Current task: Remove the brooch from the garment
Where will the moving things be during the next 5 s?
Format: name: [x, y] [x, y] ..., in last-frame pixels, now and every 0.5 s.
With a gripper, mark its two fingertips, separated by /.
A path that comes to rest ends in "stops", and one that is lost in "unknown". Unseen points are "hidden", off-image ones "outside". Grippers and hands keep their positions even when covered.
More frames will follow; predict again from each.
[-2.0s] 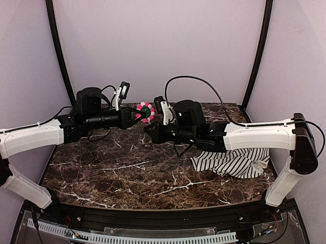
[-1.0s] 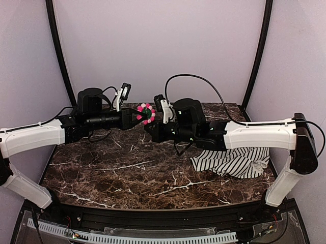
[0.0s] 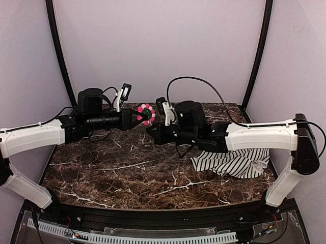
pink and green flower brooch: [146, 114] [149, 114] [153, 113] [156, 116] [158, 119] [160, 123] [162, 127] [162, 129] stops
left gripper: [148, 117]/[146, 114] [150, 117]/[149, 114] [153, 117]/[152, 114] [156, 120]/[155, 117] [157, 123]/[156, 120] [159, 127]/[159, 124] [161, 131]/[160, 128] [161, 133]/[160, 130] stops
right gripper: [146, 130]/[149, 126] [153, 130]/[163, 122] [161, 133]/[177, 122] [160, 134]/[174, 121] [159, 135]/[171, 122] [159, 135]/[169, 123] [160, 136]/[167, 124] [160, 136]/[166, 125] [161, 135]/[165, 126] [162, 135]/[164, 127] [162, 134]/[164, 128]

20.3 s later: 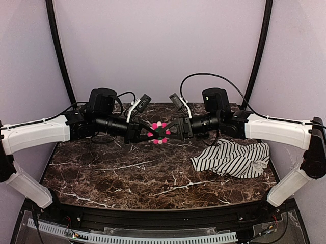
pink and green flower brooch: [159, 133] [159, 132] [161, 132] [161, 130] [162, 128] [162, 127] [163, 128] [163, 128] [163, 128] [163, 125] [161, 125]
left gripper: [158, 136]/[158, 133] [159, 136]/[158, 133] [161, 135]/[160, 132] [161, 133]/[160, 130] [161, 131]/[160, 128] [162, 131]/[161, 128] [162, 132]/[161, 129] [162, 132]/[161, 129] [162, 132]/[161, 128] [162, 133]/[159, 123] [161, 132]/[157, 119]
right gripper: [158, 133]/[159, 131] [159, 133]/[160, 130] [161, 132]/[162, 130] [163, 131]/[164, 128] [169, 129]/[172, 124] [173, 125]/[176, 122] [168, 127]/[171, 123] [166, 128]/[168, 125] [163, 128]/[165, 126] [163, 125]/[164, 123] [160, 124]/[161, 123]

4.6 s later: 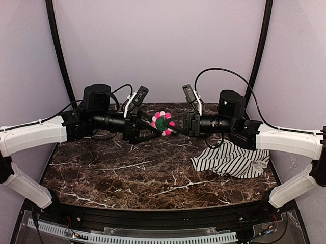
pink and green flower brooch: [163, 124] [160, 125] [157, 125] [157, 127] [158, 127] [159, 127] [162, 122] [162, 124] [162, 126] stops
left gripper: [161, 134]/[158, 121] [161, 133]/[156, 119] [160, 134]/[154, 120] [160, 133]/[156, 122] [161, 133]/[157, 125] [161, 132]/[158, 125] [168, 134]/[161, 119] stops

